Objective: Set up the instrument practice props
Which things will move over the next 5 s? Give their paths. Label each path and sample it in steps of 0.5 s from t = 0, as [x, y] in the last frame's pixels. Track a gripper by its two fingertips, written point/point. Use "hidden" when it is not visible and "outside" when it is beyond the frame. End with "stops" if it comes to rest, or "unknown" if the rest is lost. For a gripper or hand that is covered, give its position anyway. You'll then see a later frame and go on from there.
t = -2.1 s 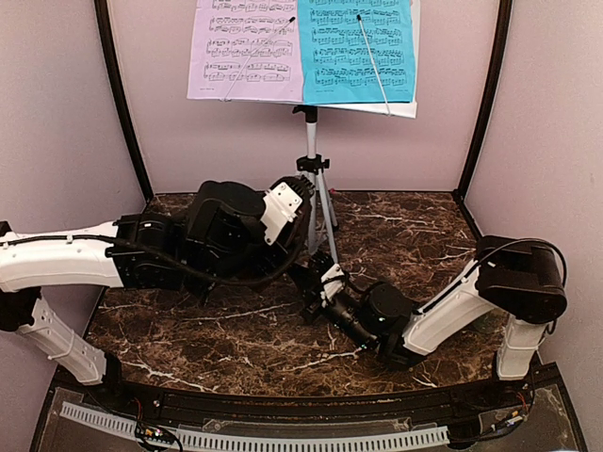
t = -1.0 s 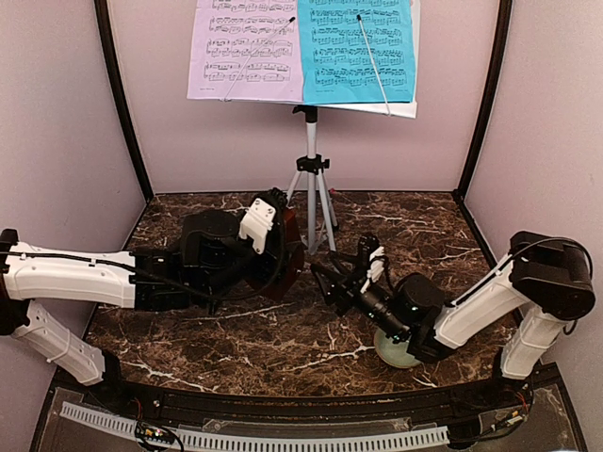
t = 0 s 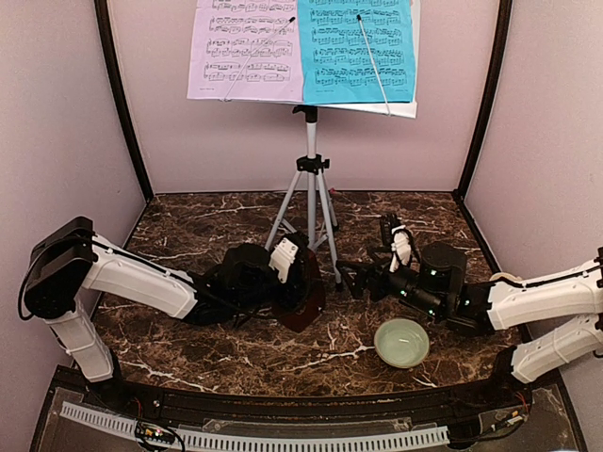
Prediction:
clear plastic metronome cover: [292, 284] [292, 286] [292, 286] [292, 286] [292, 286] [291, 287] [284, 289] [250, 285] [204, 281] [203, 283] [198, 281]
robot's left gripper: [297, 265]/[319, 282] [285, 268]/[313, 293] [277, 260]/[301, 281] [282, 257]/[304, 277] [284, 256]/[302, 271] [285, 259]/[298, 272] [279, 263]/[291, 278] [236, 237]/[251, 246] [197, 254]/[211, 255] [204, 260]/[216, 261] [195, 242]/[214, 243]
robot's right gripper: [338, 263]/[367, 250] [321, 250]/[350, 241] [302, 247]/[328, 244] [299, 242]/[317, 248] [298, 249]/[314, 257] [300, 250]/[315, 257] [300, 252]/[314, 256] [299, 250]/[314, 253] [292, 248]/[311, 249] [289, 239]/[311, 237] [317, 247]/[338, 243]

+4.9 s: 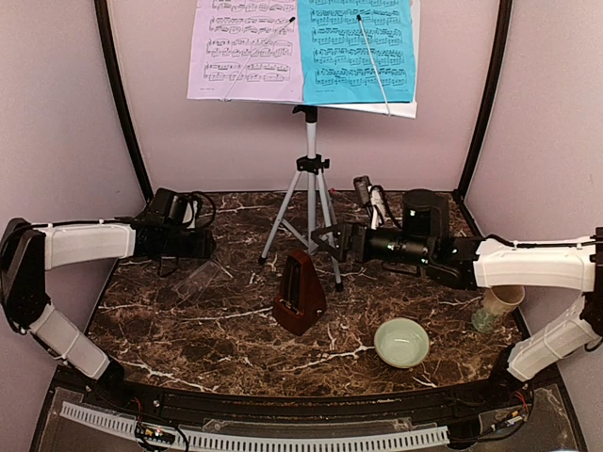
robot's left gripper: [196, 245]/[214, 246] [244, 279]/[256, 283] [269, 291]/[277, 294] [267, 298]/[274, 302] [269, 294]/[276, 298] [268, 288]/[275, 292] [267, 288]/[274, 292] [261, 284]/[271, 289] [240, 266]/[263, 272] [233, 264]/[263, 271] [228, 268]/[258, 279]
robot's right gripper: [313, 236]/[334, 233] [333, 283]/[341, 281] [322, 291]/[328, 289] [312, 278]/[320, 275] [312, 269]/[335, 259] [289, 269]/[312, 260] [296, 267]/[311, 262] [294, 271]/[316, 264] [290, 268]/[318, 258] [300, 270]/[329, 258] [303, 267]/[331, 255]

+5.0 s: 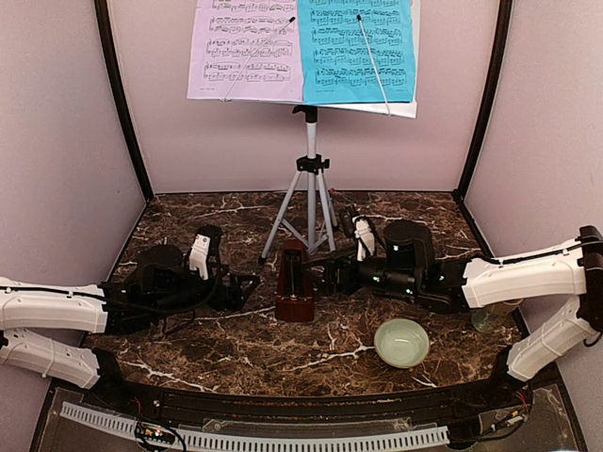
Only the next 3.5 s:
robot's left gripper: [228, 268]/[258, 279] [247, 272]/[278, 290] [267, 250]/[302, 267] [233, 251]/[268, 260] [196, 259]/[229, 257] [172, 230]/[203, 224] [189, 205]/[220, 202] [172, 231]/[202, 223]
robot's right gripper: [303, 267]/[331, 255] [316, 262]/[345, 252] [321, 259]/[352, 250] [322, 258]/[352, 249] [323, 261]/[355, 252] [333, 252]/[364, 245] [367, 215]/[400, 215] [412, 205]/[438, 215]

